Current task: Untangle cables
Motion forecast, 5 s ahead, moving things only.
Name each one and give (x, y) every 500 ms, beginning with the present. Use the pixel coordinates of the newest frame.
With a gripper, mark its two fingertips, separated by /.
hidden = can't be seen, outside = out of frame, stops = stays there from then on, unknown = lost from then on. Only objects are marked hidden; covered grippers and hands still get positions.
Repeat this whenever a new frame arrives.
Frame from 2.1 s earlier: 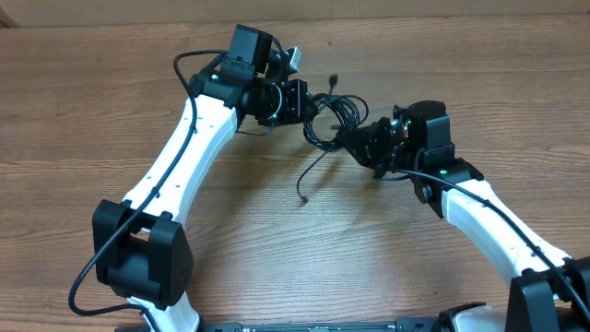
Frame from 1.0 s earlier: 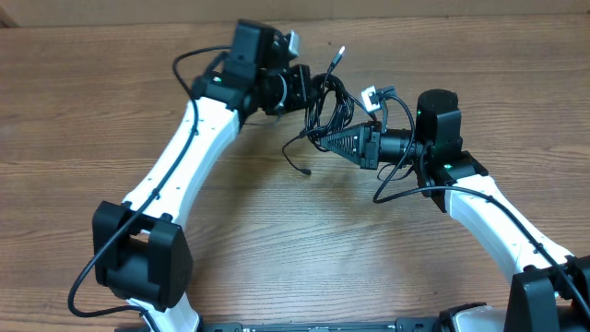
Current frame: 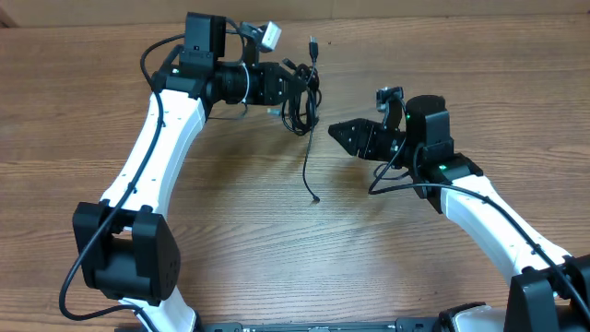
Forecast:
tangled black cable bundle: (302, 100) (320, 104) (328, 106) (327, 104) (324, 101) (328, 105) (332, 109) (339, 114) (331, 107) (331, 110) (335, 121)
robot's left gripper: (306, 87)/(306, 87) (324, 96)/(324, 96) (331, 93)/(331, 93) (332, 89)/(332, 90) (326, 90)/(326, 90) (326, 93)/(326, 93) (334, 99)/(334, 99) (346, 107)/(346, 107) (335, 99)/(335, 99) (331, 101)/(332, 102) (334, 110)/(334, 111)
robot's right gripper: (332, 128)/(344, 131) (330, 119)/(338, 120) (336, 125)/(340, 126) (354, 140)/(354, 140) (345, 127)/(345, 127) (332, 125)/(332, 125) (341, 119)/(342, 119) (341, 114)/(345, 115) (333, 123)/(347, 125) (354, 122)/(375, 122) (364, 117)/(397, 100)

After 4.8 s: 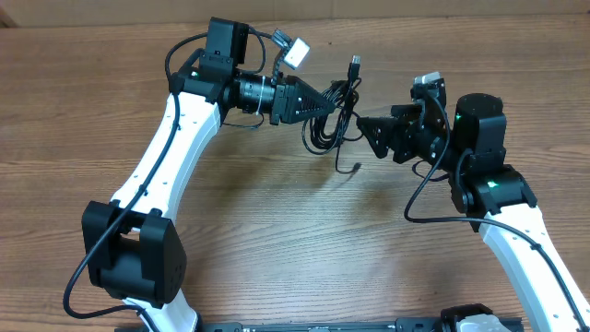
tangled black cable bundle: (334, 116) (336, 129) (337, 131) (340, 133) (347, 137) (350, 137) (346, 131) (343, 125) (341, 124) (341, 125) (347, 128)
robot's left gripper: (334, 107)/(334, 107) (333, 116)/(333, 116) (334, 117)/(334, 117) (337, 119)/(337, 119) (348, 128)/(348, 128) (348, 131)/(348, 131) (348, 125)/(348, 125) (347, 112)/(347, 112) (348, 106)/(348, 106) (348, 107)/(349, 107) (353, 112)/(353, 111)
robot's right gripper: (361, 121)/(391, 109) (372, 107)/(407, 89) (367, 104)/(400, 84) (358, 99)/(389, 77) (376, 69)/(409, 53) (491, 43)/(543, 56) (429, 74)/(470, 80) (388, 108)/(412, 108) (365, 138)/(374, 138) (345, 142)/(360, 140) (351, 123)/(370, 121)

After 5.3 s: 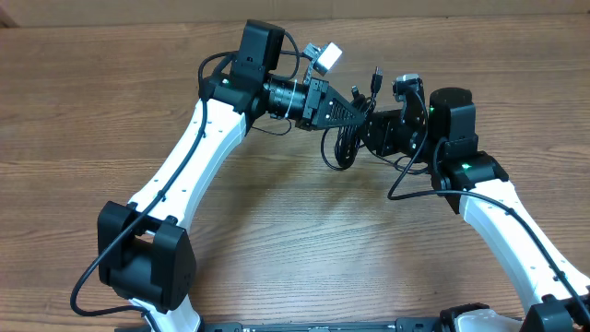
tangled black cable bundle: (353, 129) (353, 135) (347, 132) (341, 129) (337, 128) (333, 127) (330, 126) (329, 130) (328, 135) (329, 131) (323, 126)
robot's left gripper: (363, 118)/(363, 118) (360, 118)/(360, 118) (343, 103)/(343, 103) (349, 91)/(349, 91) (346, 101)/(346, 101) (302, 103)/(332, 95) (269, 106)/(292, 104) (299, 108)/(325, 131) (321, 113)/(322, 113) (326, 109)/(326, 109) (319, 113)/(320, 113)
robot's right gripper: (353, 119)/(367, 116) (356, 126)/(356, 126) (357, 143)/(357, 143) (349, 152)/(349, 152) (348, 163)/(348, 163) (339, 173)/(339, 173) (342, 146)/(342, 146) (340, 150)/(340, 150) (339, 151)/(339, 151) (337, 153)/(337, 153) (335, 150)/(336, 147)

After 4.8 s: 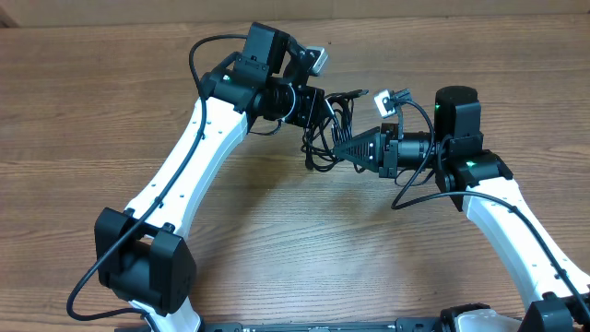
tangled black cable bundle: (328, 129) (316, 121) (315, 120) (313, 120) (313, 121) (314, 123) (319, 122) (321, 119) (323, 116) (327, 116) (332, 120)
robot's left gripper: (325, 110)/(325, 110) (305, 107)/(305, 107) (297, 104)/(297, 104) (294, 103)/(295, 104) (294, 104)/(294, 104) (293, 109)/(294, 109) (290, 105)/(290, 105) (302, 107)/(302, 107) (309, 100)/(309, 100) stops
robot's right gripper: (336, 150)/(336, 150) (333, 147)/(338, 141) (338, 148)/(354, 148) (337, 141)/(348, 141) (335, 130)/(347, 133) (341, 129)/(344, 130) (353, 148)/(353, 148) (346, 146)/(346, 146) (333, 151)/(350, 165) (335, 151)/(360, 170) (337, 120)/(355, 146)

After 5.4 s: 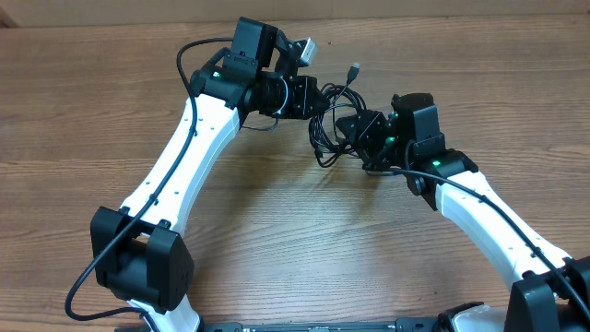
tangled black cable bundle: (336, 124) (337, 125) (337, 126) (336, 126) (340, 133) (339, 140) (341, 143) (342, 144) (341, 145) (333, 140) (320, 125)
robot's left gripper: (327, 104)/(327, 104) (284, 116)/(314, 114) (286, 127)/(296, 126) (291, 132)/(299, 131) (300, 145)/(301, 145) (282, 127)/(298, 127) (309, 133)/(329, 136) (302, 149)/(328, 152) (306, 153)/(325, 150) (313, 139)/(313, 139) (288, 127)/(288, 127)
robot's right gripper: (340, 126)/(348, 137) (343, 136)/(343, 136) (347, 129)/(347, 129) (345, 128)/(345, 128) (345, 129)/(345, 129) (345, 136)/(345, 136) (345, 137)/(345, 137) (345, 141)/(346, 141) (340, 141)/(340, 141) (337, 145)/(341, 149) (341, 157)/(353, 166)

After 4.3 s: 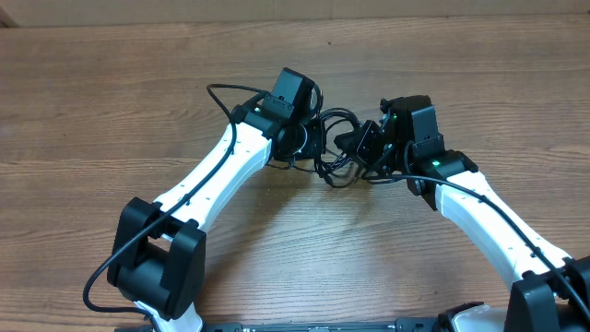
tangled black cable bundle: (338, 146) (325, 131) (312, 116) (311, 113) (311, 109) (311, 105) (310, 103) (307, 102) (314, 108) (316, 110) (315, 99)
robot's left gripper: (318, 146)/(319, 146) (289, 128)/(290, 128) (290, 118)/(291, 118) (296, 121)/(296, 121) (303, 118)/(303, 118) (303, 120)/(303, 120) (291, 116)/(291, 116) (294, 113)/(295, 113) (304, 117)/(305, 117) (298, 106)/(298, 106) (289, 97)/(289, 97)
robot's right gripper: (338, 142)/(338, 142) (341, 157)/(352, 165) (324, 161)/(339, 171) (306, 154)/(321, 162) (316, 147)/(329, 155) (321, 140)/(337, 151) (308, 142)/(324, 153) (314, 135)/(329, 150) (329, 137)/(346, 154) (347, 140)/(366, 157) (369, 136)/(391, 156)

